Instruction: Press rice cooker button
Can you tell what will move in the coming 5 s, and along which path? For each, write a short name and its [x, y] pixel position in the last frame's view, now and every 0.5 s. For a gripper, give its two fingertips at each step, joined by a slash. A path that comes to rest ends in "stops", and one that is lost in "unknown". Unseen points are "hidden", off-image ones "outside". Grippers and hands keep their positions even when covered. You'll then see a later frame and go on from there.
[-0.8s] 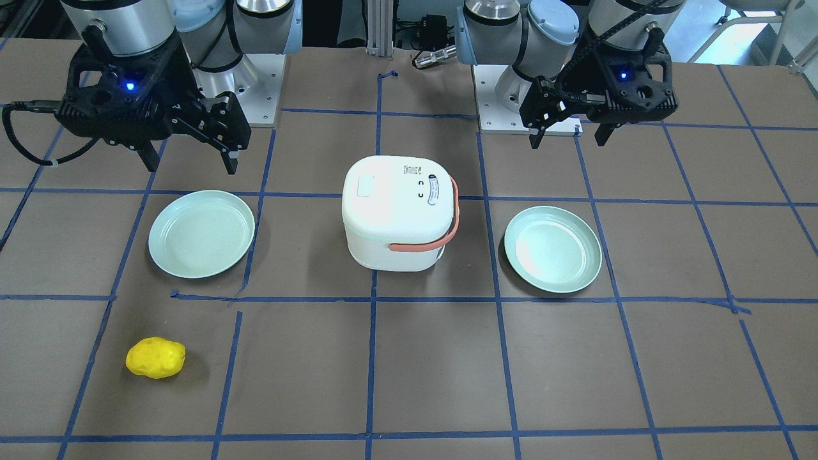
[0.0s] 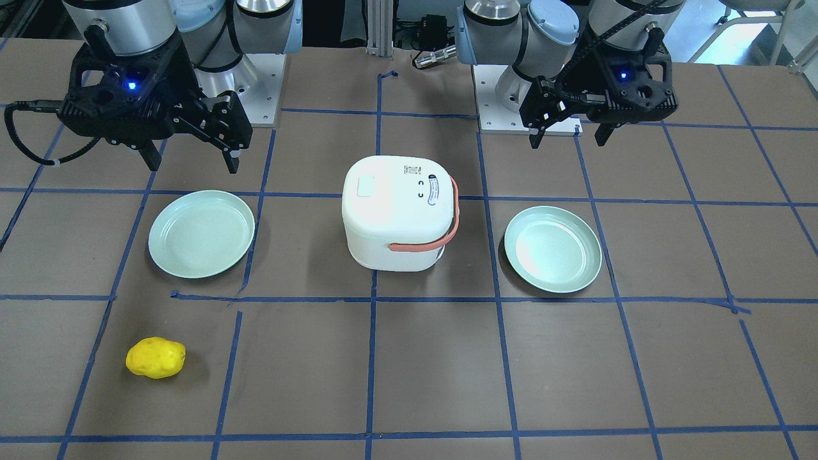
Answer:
robot's right gripper: [232, 169]/[160, 166] [245, 171]/[180, 170] [282, 170]/[276, 170] [337, 171]/[337, 171] [359, 186]/[358, 186] [365, 189]/[365, 189] [364, 189]/[363, 189] [369, 188]/[345, 189] [338, 185]/[276, 181] [260, 191]/[188, 188] [223, 191]/[147, 188]

